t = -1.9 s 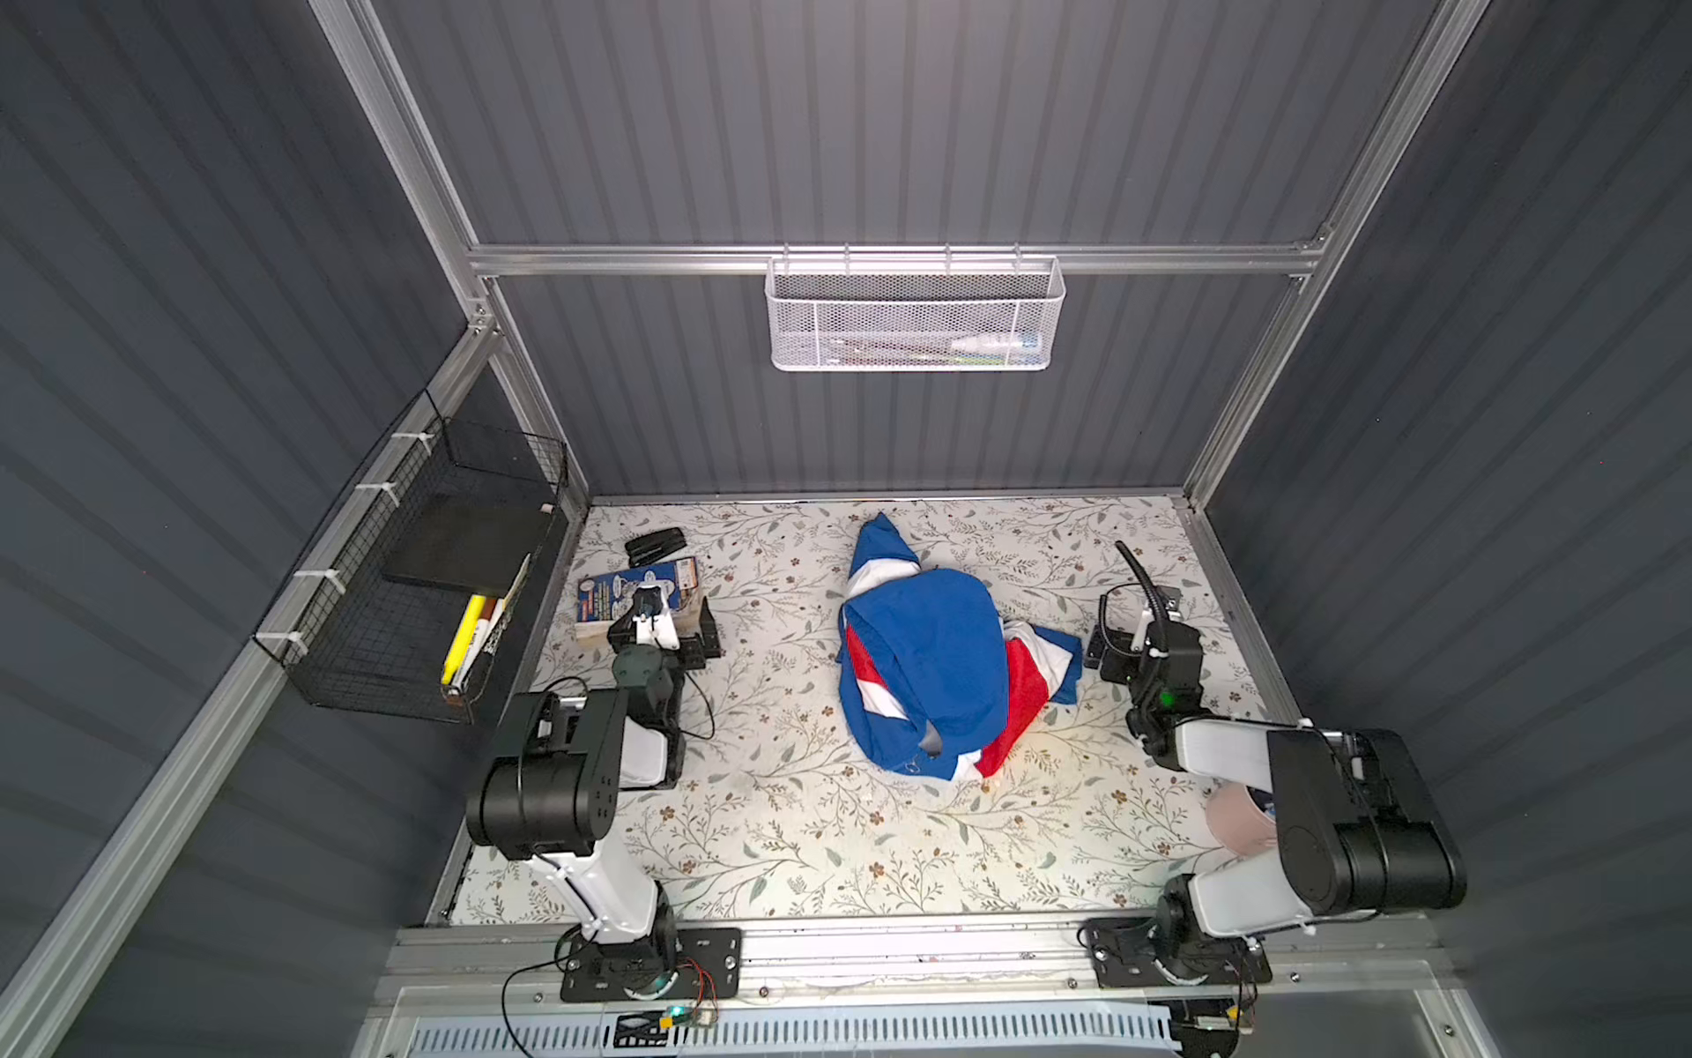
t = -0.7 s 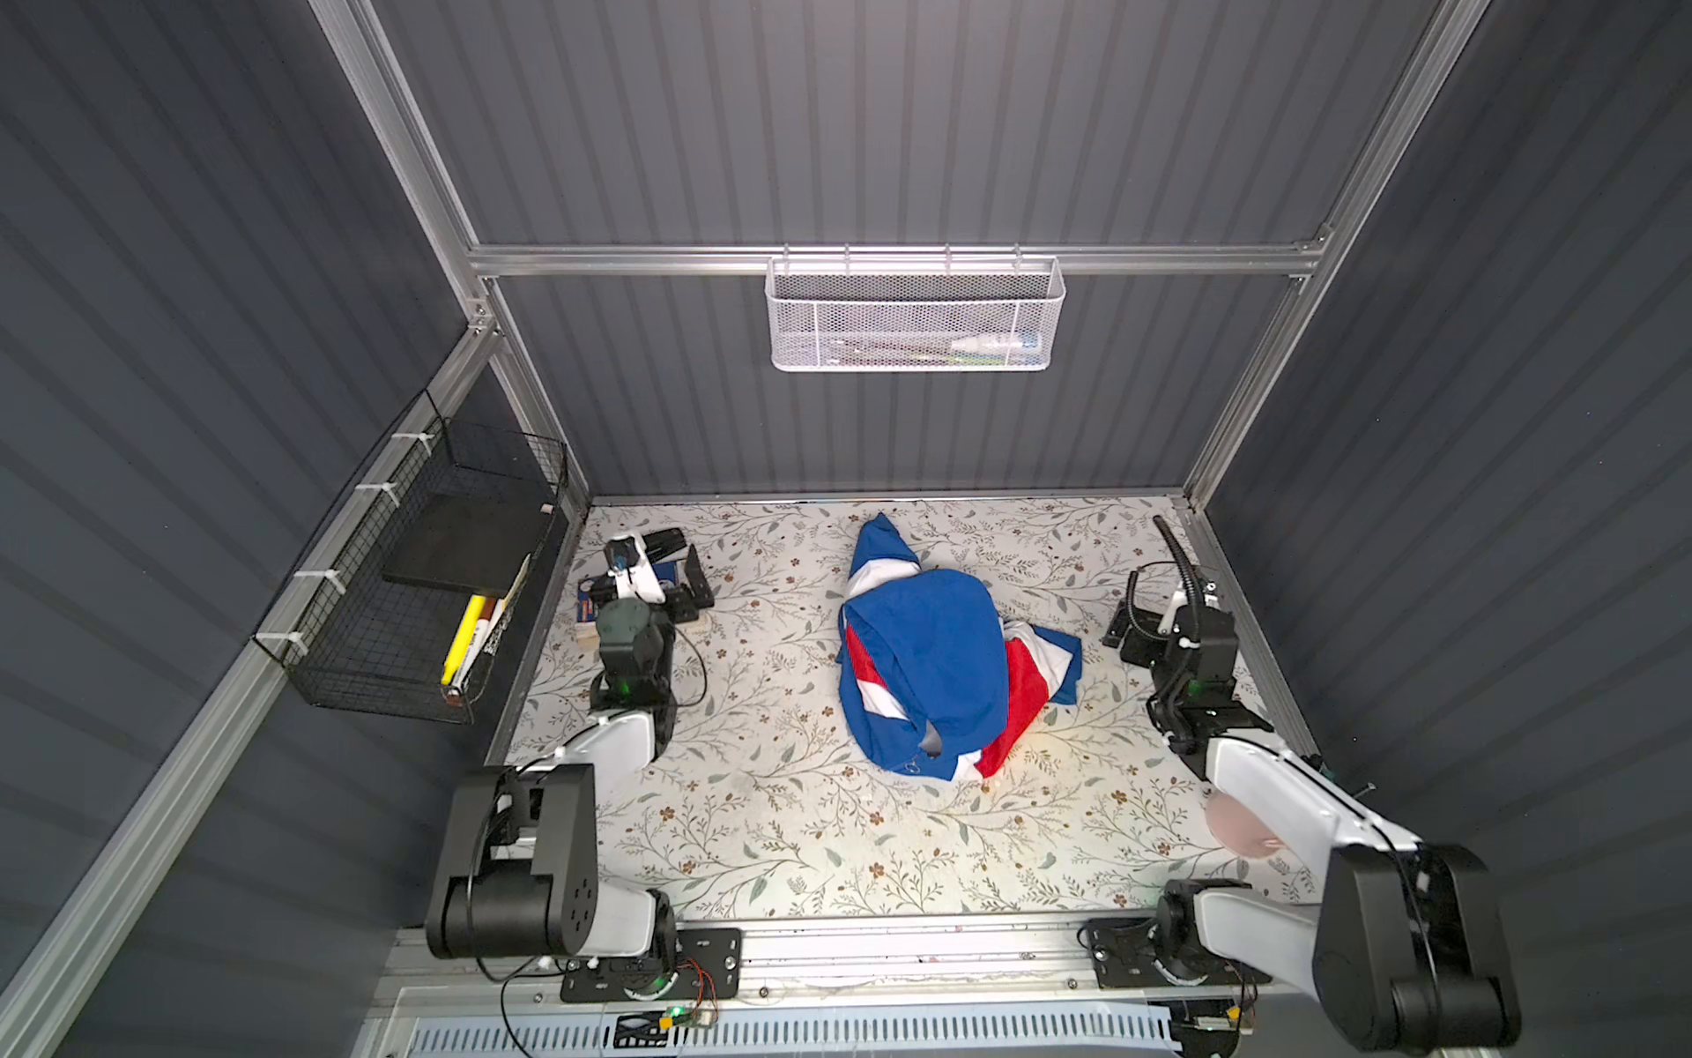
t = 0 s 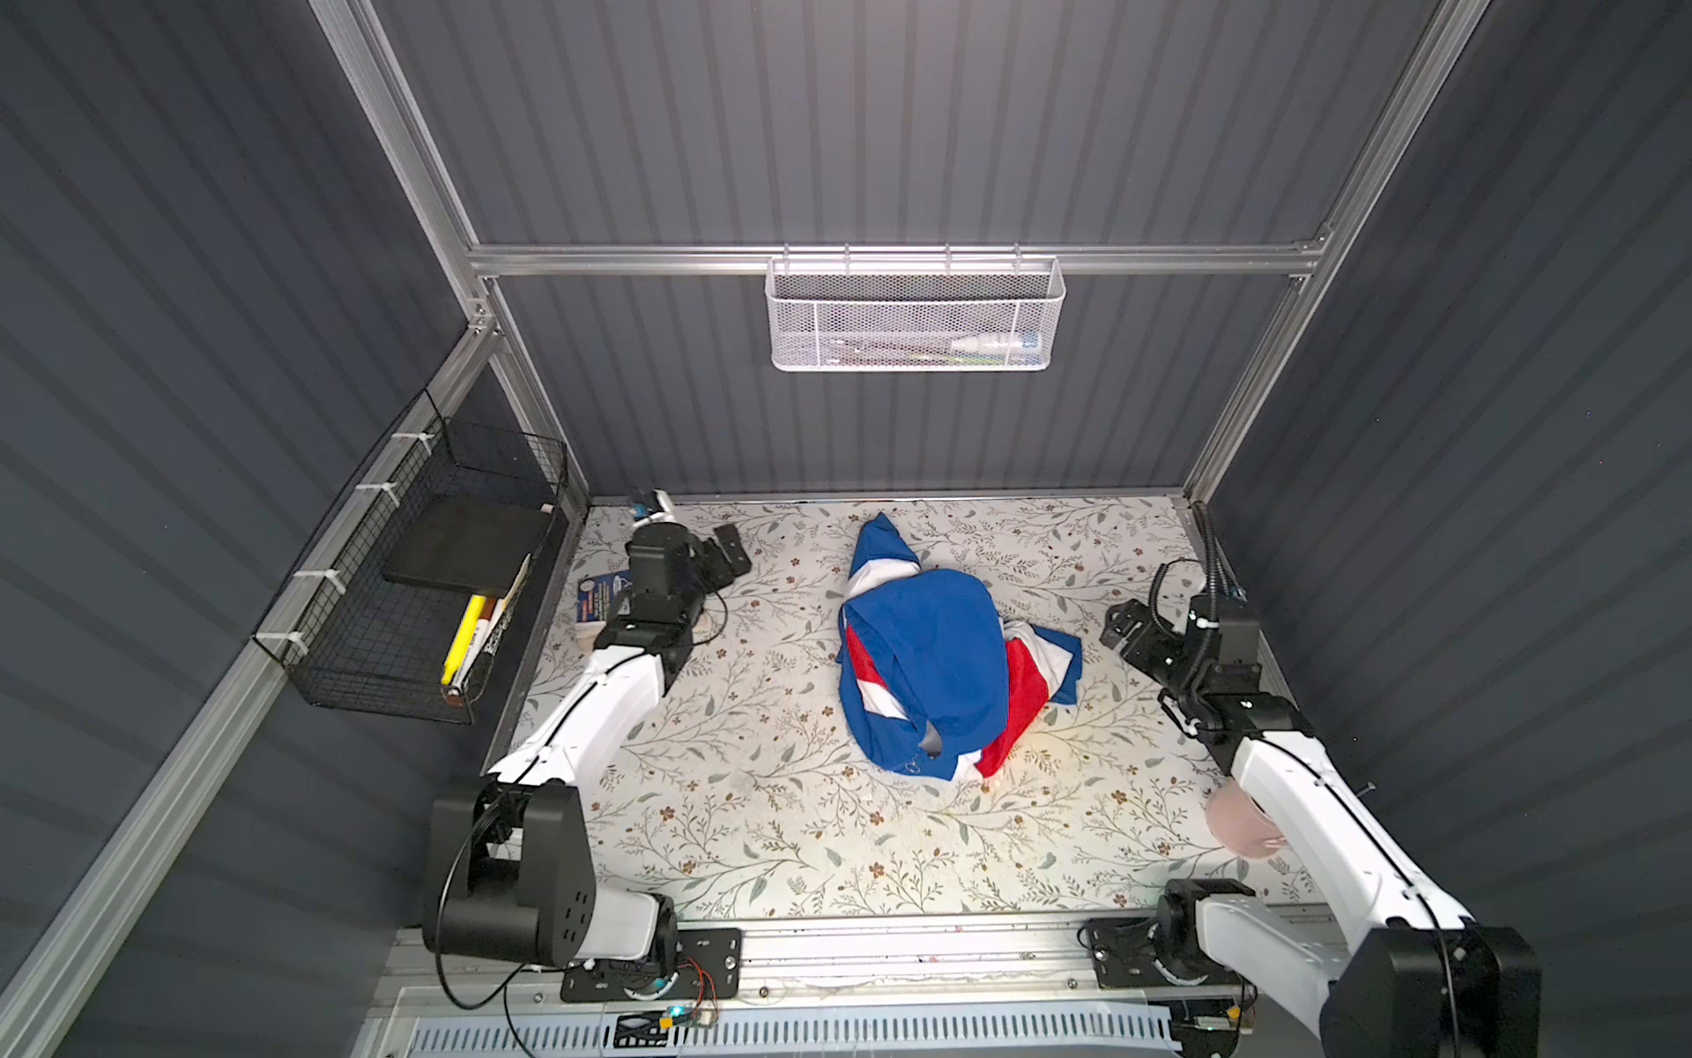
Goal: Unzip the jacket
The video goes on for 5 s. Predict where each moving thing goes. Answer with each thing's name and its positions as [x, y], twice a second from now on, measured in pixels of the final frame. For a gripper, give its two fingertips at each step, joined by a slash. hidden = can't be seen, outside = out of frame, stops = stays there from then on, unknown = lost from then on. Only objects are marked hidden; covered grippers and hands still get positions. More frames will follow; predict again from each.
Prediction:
blue, red and white hooded jacket: [939, 664] [939, 664] [939, 664] [941, 664] [971, 659] [1002, 655] [1038, 641] [1032, 647] [1029, 648] [1027, 648] [1023, 594]
left gripper: [724, 526]/[748, 563] [849, 616]/[849, 661] [887, 597]/[880, 637] [875, 591]/[870, 630] [875, 563]/[872, 602] [875, 536]/[874, 573] [879, 541]/[876, 569] [883, 547]/[880, 569] [881, 549]/[879, 561] [874, 550]/[871, 558] [801, 487]/[801, 497]
right gripper: [1103, 635]/[1129, 600] [1007, 653]/[1023, 630] [958, 605]/[971, 576] [942, 595]/[952, 572] [1035, 597]/[1043, 580] [1127, 600]/[1133, 587] [1171, 555]/[1174, 544] [1141, 565]/[1146, 554] [1121, 571]/[1126, 559] [1118, 571]/[1123, 559] [1165, 504]/[1170, 492]

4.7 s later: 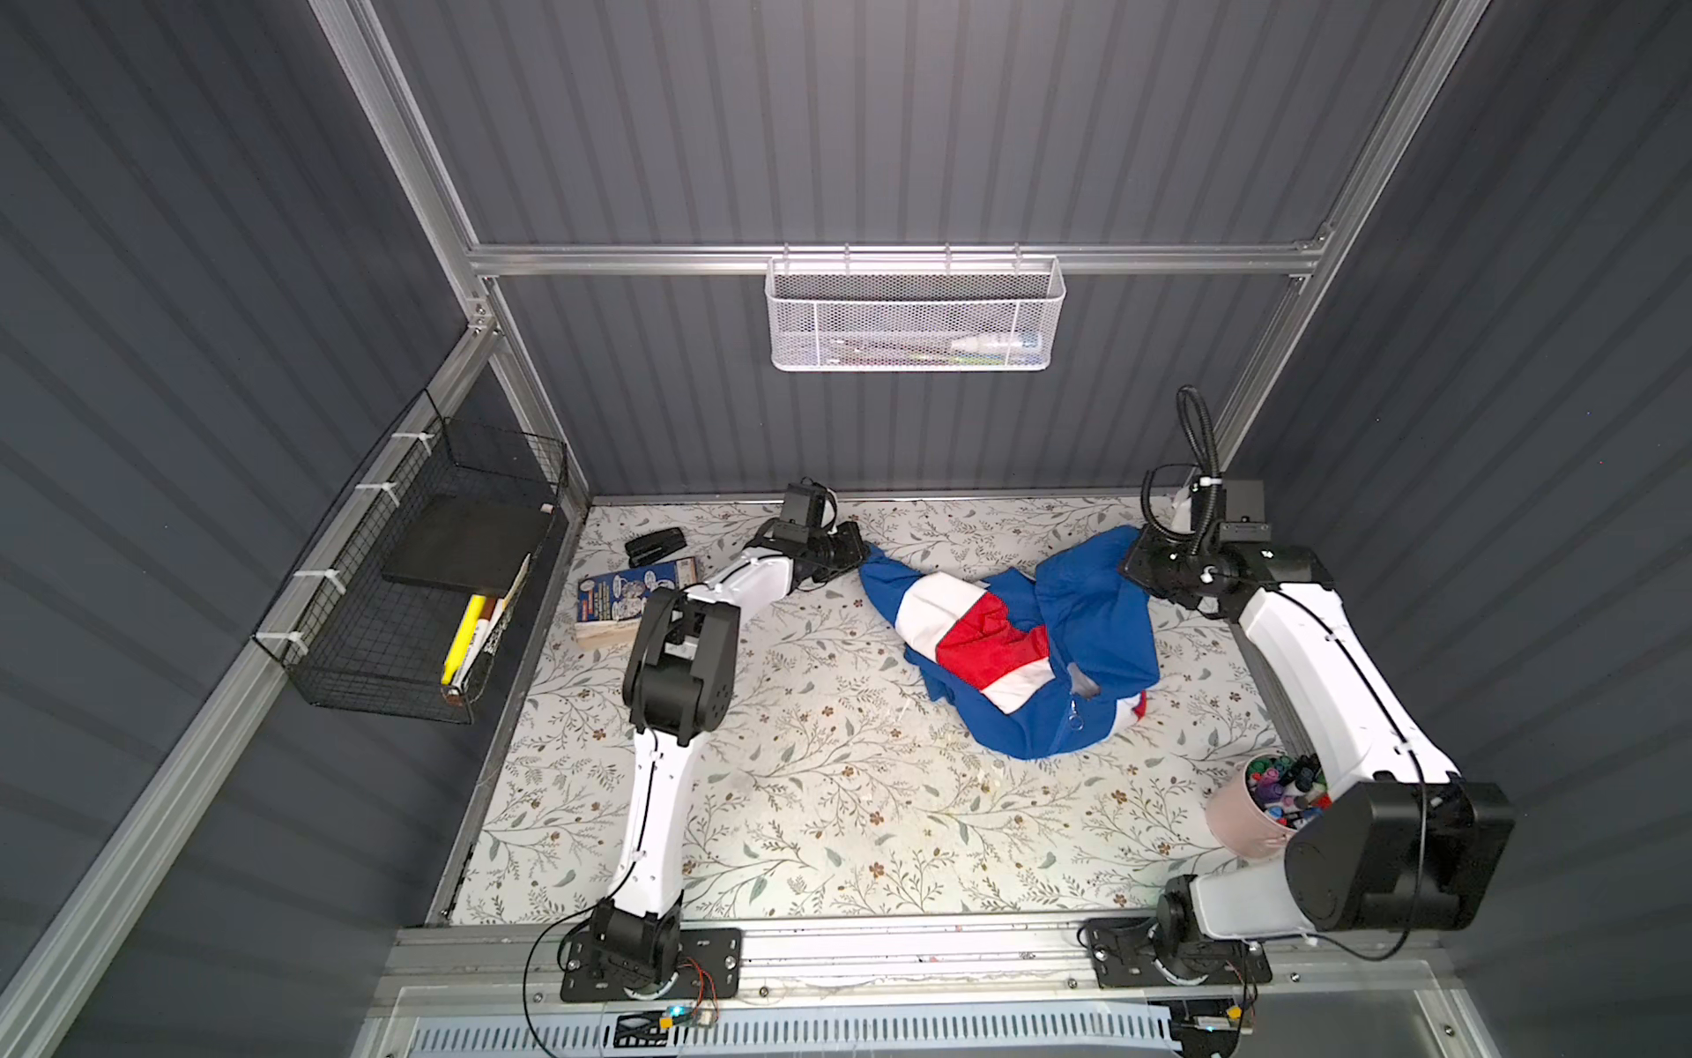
blue, red and white hooded jacket: [1026, 645] [1021, 560] [1027, 497] [1049, 510] [938, 684] [925, 706] [925, 706] [927, 705] [949, 695] [994, 693] [1002, 698]
left gripper: [867, 550]/[864, 558] [756, 445]/[758, 456] [646, 376]/[652, 389] [560, 410]/[565, 423] [699, 474]/[700, 489] [719, 447]/[732, 491] [830, 554]/[830, 589] [826, 576]/[824, 609] [850, 613]/[850, 626] [868, 615]/[874, 640] [812, 592]/[820, 628]
right gripper: [1124, 566]/[1129, 555] [1192, 462]/[1198, 450] [1279, 399]/[1284, 385] [1382, 443]/[1387, 428] [1076, 436]/[1082, 419] [1035, 511]/[1050, 479] [1010, 672]/[1017, 633] [1007, 706]/[1012, 678] [1044, 660]/[1047, 646] [1042, 616]/[1044, 591] [1011, 619]/[1015, 583]

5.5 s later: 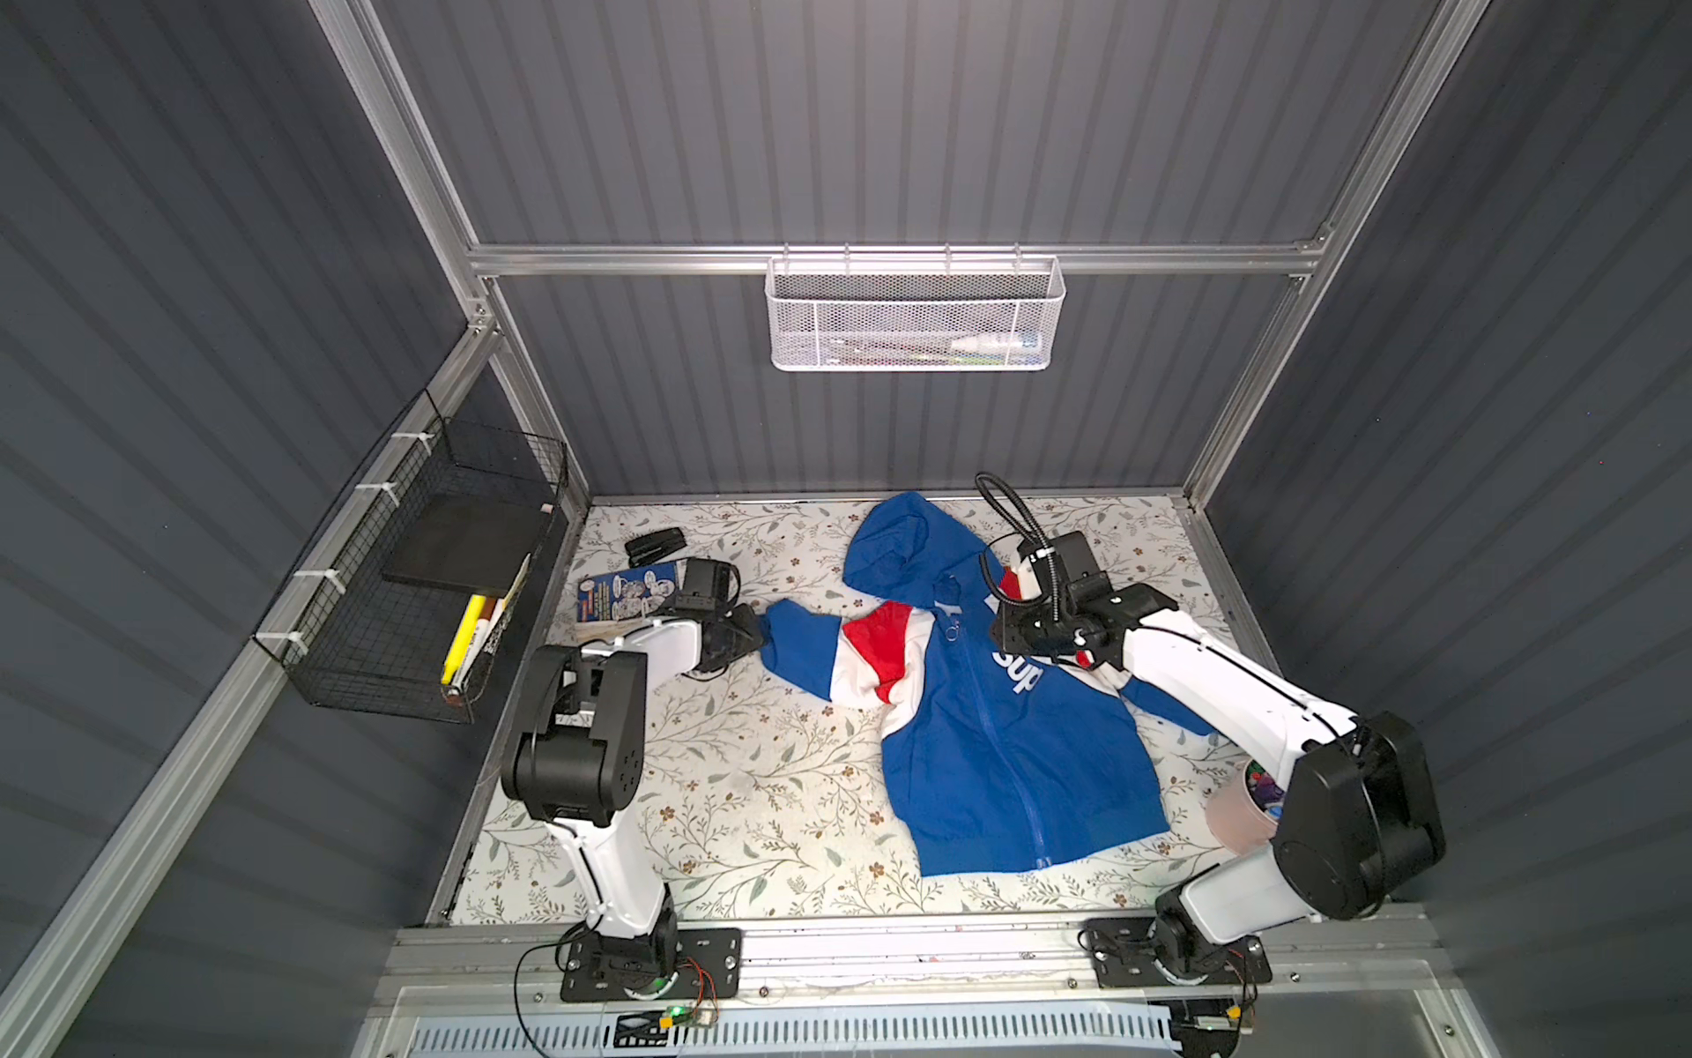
blue, red and white hooded jacket: [1002, 698] [1002, 698] [969, 696] [931, 694] [917, 696] stops
left gripper: [761, 614]/[764, 645] [764, 617]/[765, 636] [706, 627]/[705, 640] [658, 615]/[649, 638] [719, 585]/[710, 624] [803, 602]/[806, 636] [814, 625]/[811, 647] [800, 629]/[797, 648] [810, 574]/[814, 607] [822, 578]/[822, 602] [825, 596]/[822, 612]
right gripper: [997, 645]/[999, 611] [1001, 654]/[1003, 621] [1001, 657]/[1003, 627] [1002, 662]/[1005, 631] [1013, 695]/[1015, 658] [1018, 746]/[1020, 710] [1010, 778]/[1011, 754] [1010, 802]/[1007, 774] [932, 658]/[930, 622] [890, 610]/[886, 582] [905, 590]/[902, 571]

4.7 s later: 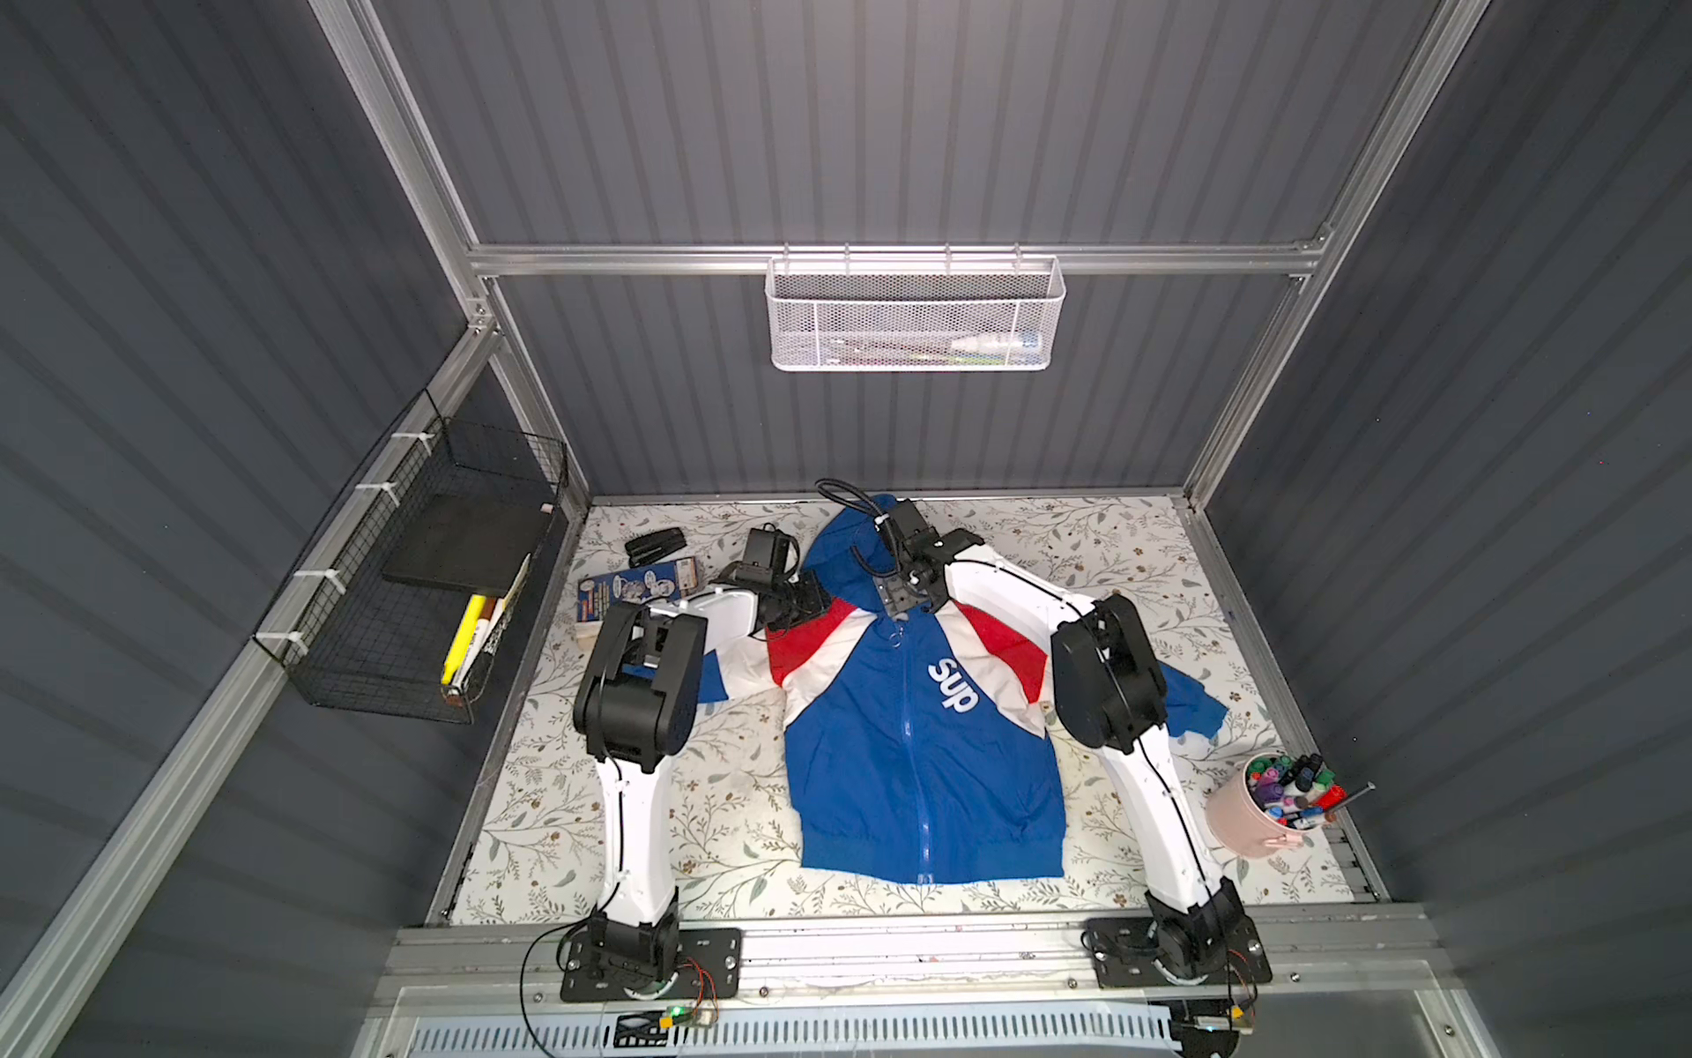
left gripper: [825, 590]/[822, 608] [825, 601]/[822, 614] [825, 606]/[822, 616] [825, 606]/[822, 616] [825, 592]/[827, 615] [822, 560]/[827, 592] [804, 613]/[805, 632] [783, 629]/[783, 643] stops
right gripper: [886, 611]/[880, 587] [918, 577]/[916, 560] [953, 565]/[953, 552] [980, 566]/[981, 553] [996, 560]/[1004, 540] [1007, 575]/[1028, 546] [1087, 641]/[1105, 614] [1137, 661]/[1153, 638] [1165, 675]/[1179, 654] stops

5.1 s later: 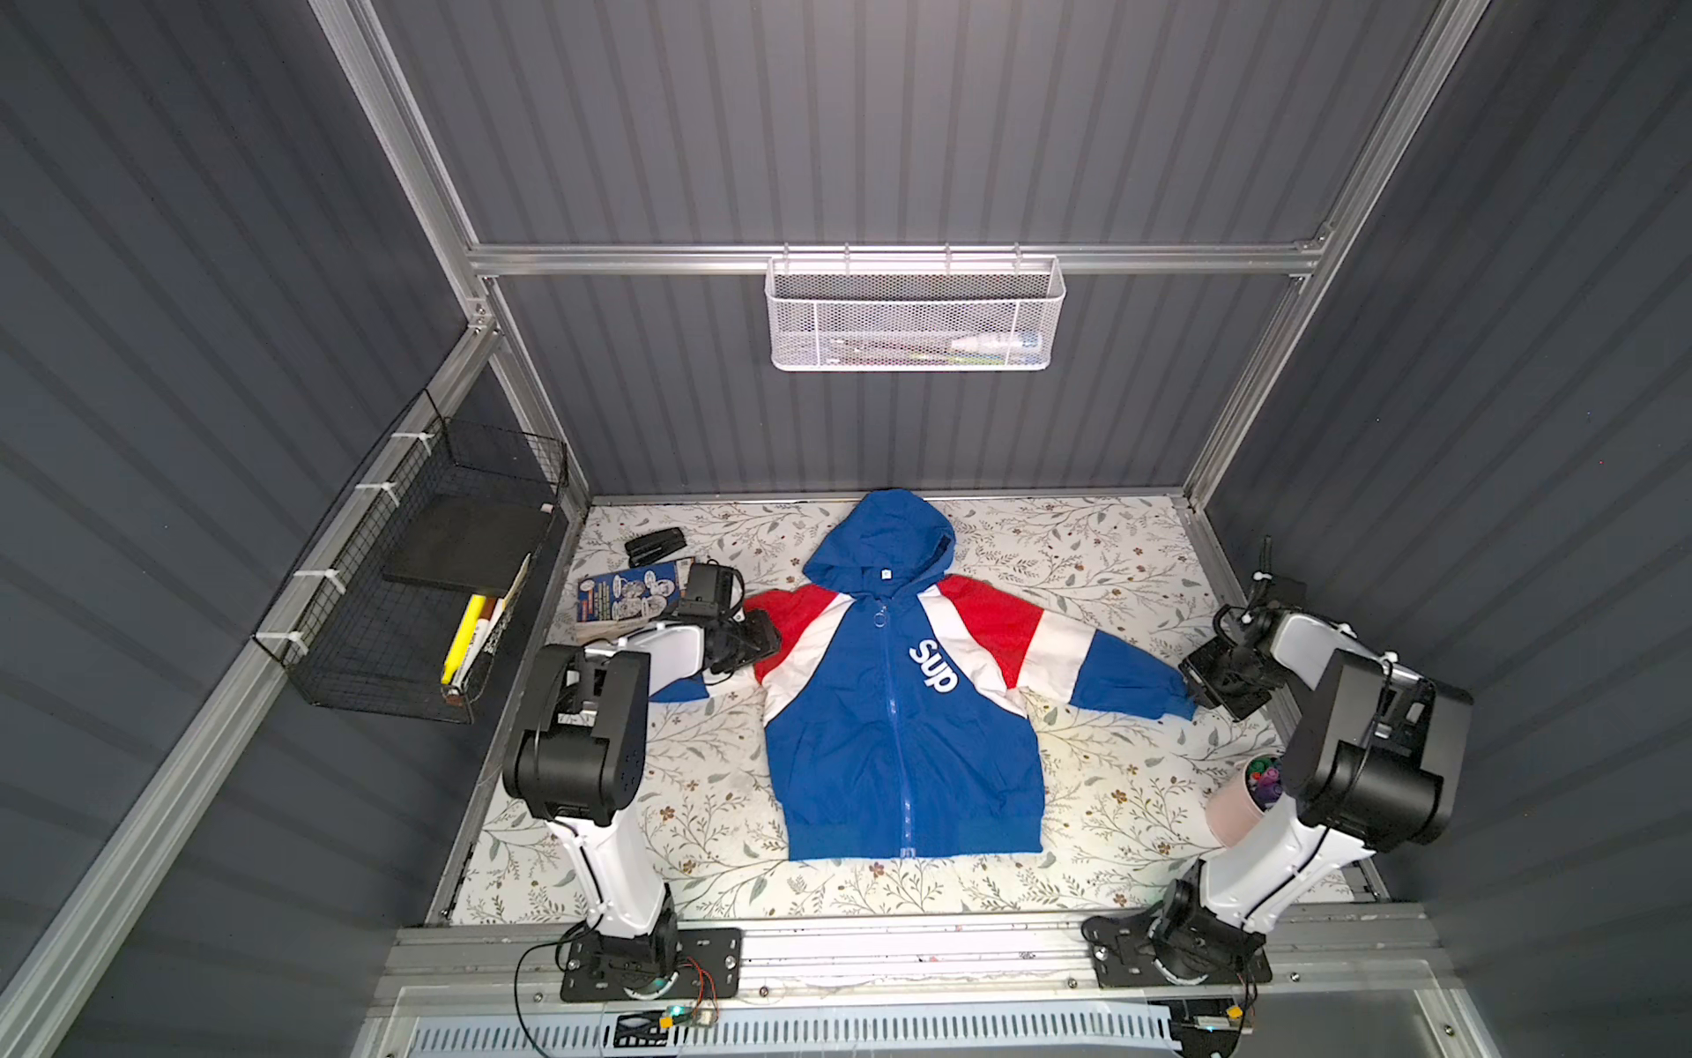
left gripper: [777, 630]/[777, 643] [787, 620]/[787, 637] [806, 571]/[809, 608] [862, 592]/[862, 622] [862, 569]/[862, 595] [852, 583]/[850, 610] [852, 582]/[849, 608] [867, 582]/[864, 606] [872, 592]/[870, 611] [872, 606]/[870, 619] [881, 610]/[878, 621]
right gripper: [1182, 677]/[1187, 667] [1188, 671]/[1195, 657] [1150, 624]/[1168, 598] [981, 600]/[997, 569] [891, 548]/[899, 518] [908, 559]/[912, 542] [942, 557]/[946, 541] [962, 542]/[970, 518] [928, 590]/[941, 571] [907, 614]/[917, 603] [900, 620]/[907, 614]

